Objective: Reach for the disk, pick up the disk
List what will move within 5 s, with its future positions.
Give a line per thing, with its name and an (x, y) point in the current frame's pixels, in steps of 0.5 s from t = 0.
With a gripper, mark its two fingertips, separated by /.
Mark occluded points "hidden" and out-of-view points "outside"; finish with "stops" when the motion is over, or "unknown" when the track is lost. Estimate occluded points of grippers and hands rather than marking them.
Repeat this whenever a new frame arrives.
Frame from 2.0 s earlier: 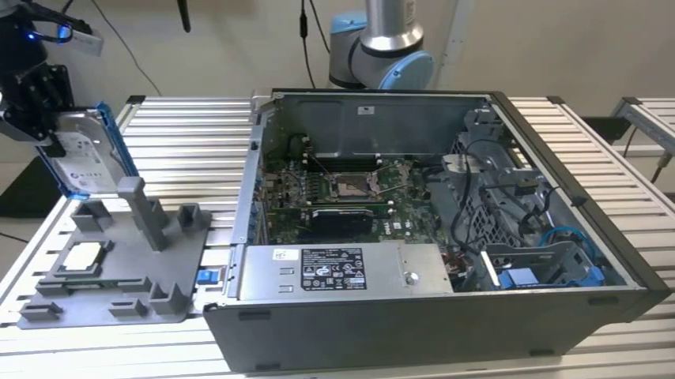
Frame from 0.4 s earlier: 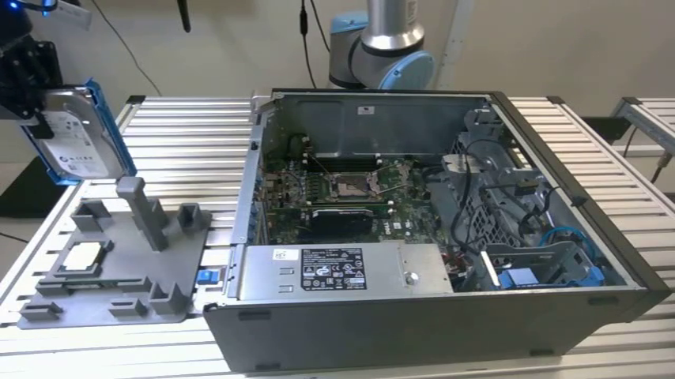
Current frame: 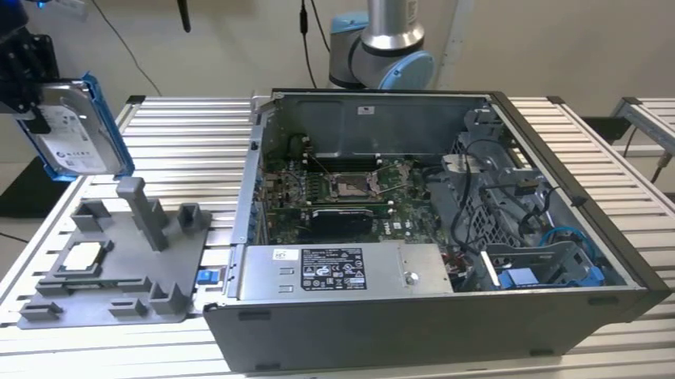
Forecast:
hard disk in blue caddy: (73, 128) (68, 121) (65, 116) (61, 110) (57, 104) (53, 95) (50, 90) (47, 86) (43, 77) (38, 68) (32, 59)
gripper: (46, 126)/(46, 126) (42, 119)/(42, 119) (38, 113)/(38, 113) (34, 106)/(34, 106) (29, 99)/(29, 99) (24, 92)/(24, 92) (20, 86)/(20, 86) (17, 80)/(17, 80) (11, 72)/(11, 72) (4, 61)/(4, 61) outside

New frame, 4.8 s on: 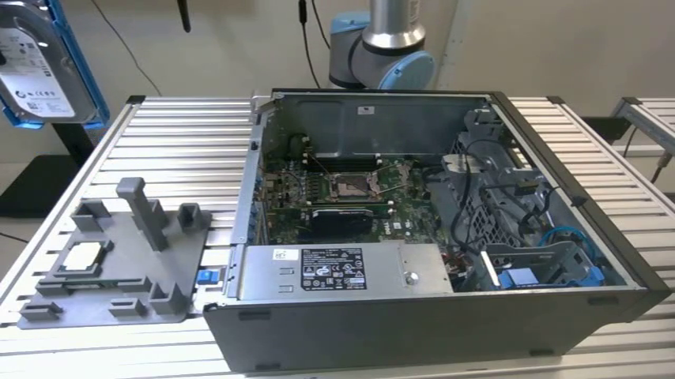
hard disk in blue caddy: (35, 63) (28, 52) (22, 42) (16, 33) (14, 30) (15, 29) (17, 29) (23, 29) (28, 29) (36, 30) (43, 30)
gripper: outside outside outside outside outside outside outside outside outside outside (3, 12)/(3, 12)

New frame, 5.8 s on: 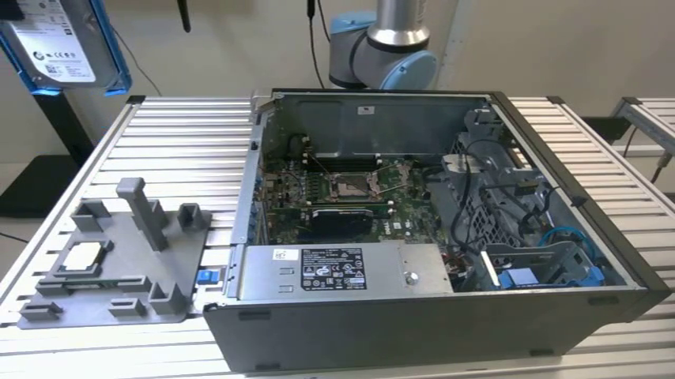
hard disk in blue caddy: (56, 31) (63, 31) (70, 31) (77, 31) (85, 31) (89, 31) (90, 31) (93, 31) (96, 31) stops
gripper: (18, 12)/(18, 12) (27, 12)/(27, 12) (36, 12)/(36, 12) (44, 13)/(44, 13) (51, 13)/(51, 13) (56, 13)/(56, 13) (57, 13)/(57, 13) (57, 13)/(57, 13) (62, 13)/(62, 13) (68, 13)/(68, 13) (69, 13)/(69, 13)

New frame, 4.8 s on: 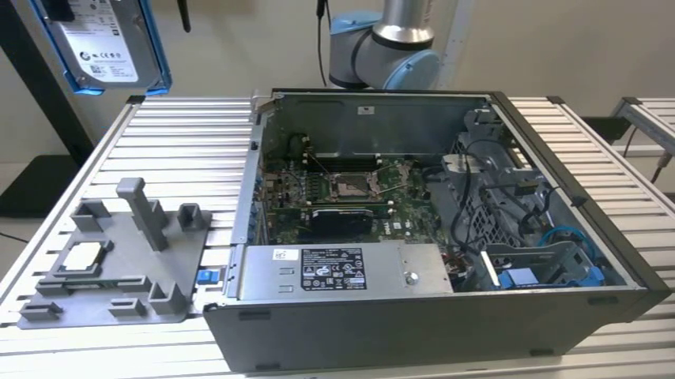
hard disk in blue caddy: (101, 32) (101, 32) (102, 32) (114, 32) (132, 32) (152, 32) (172, 32) (192, 32) (212, 32) (229, 33) (246, 33)
gripper: (69, 13)/(69, 13) (69, 13)/(69, 13) (69, 13)/(69, 13) (80, 13)/(80, 13) (101, 13)/(101, 13) (122, 13)/(122, 13) (144, 14)/(144, 14) (166, 14)/(166, 14) (187, 14)/(187, 14) (206, 14)/(206, 14) (223, 15)/(223, 15)

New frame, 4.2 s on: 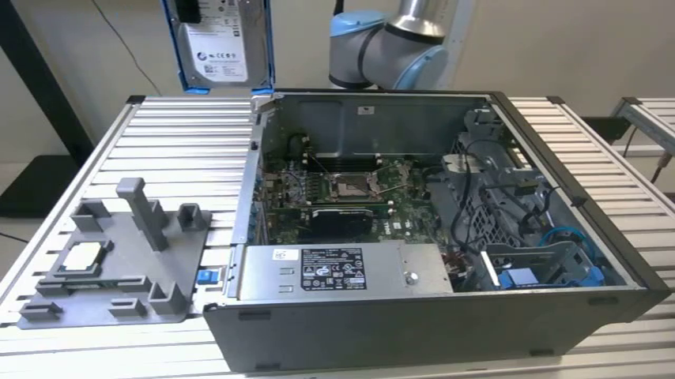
hard disk in blue caddy: (219, 33) (236, 33) (252, 33) (268, 33) (284, 33) (300, 33) (317, 33) (333, 33) (359, 33) (377, 33) (396, 33)
gripper: (195, 14)/(195, 14) (213, 15)/(213, 15) (230, 15)/(230, 15) (246, 15)/(246, 15) (262, 15)/(262, 15) (279, 15)/(279, 15) (297, 16)/(297, 16) (317, 16)/(317, 16) (337, 16)/(337, 16) (358, 17)/(358, 17) (378, 17)/(378, 17)

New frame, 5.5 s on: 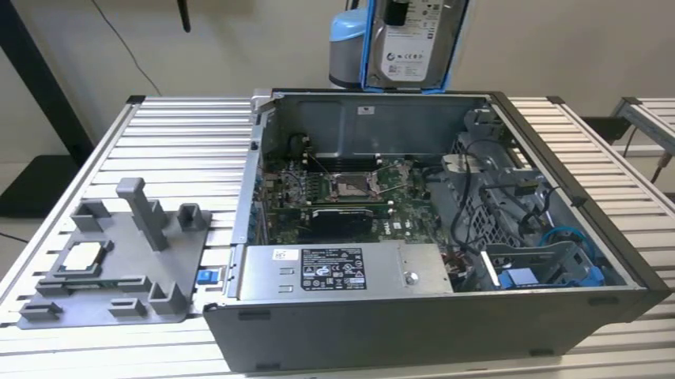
hard disk in blue caddy: (415, 33) (432, 33) (445, 33) (452, 33) (458, 33) (461, 33) (463, 33) (465, 33) (472, 33) (478, 33) (483, 33)
gripper: (397, 18)/(397, 18) (416, 18)/(416, 18) (431, 18)/(431, 18) (442, 18)/(442, 18) (444, 18)/(444, 18) (444, 18)/(444, 18) (445, 18)/(445, 18) (450, 19)/(450, 19) (456, 19)/(456, 19) (463, 19)/(463, 19) (469, 19)/(469, 19)

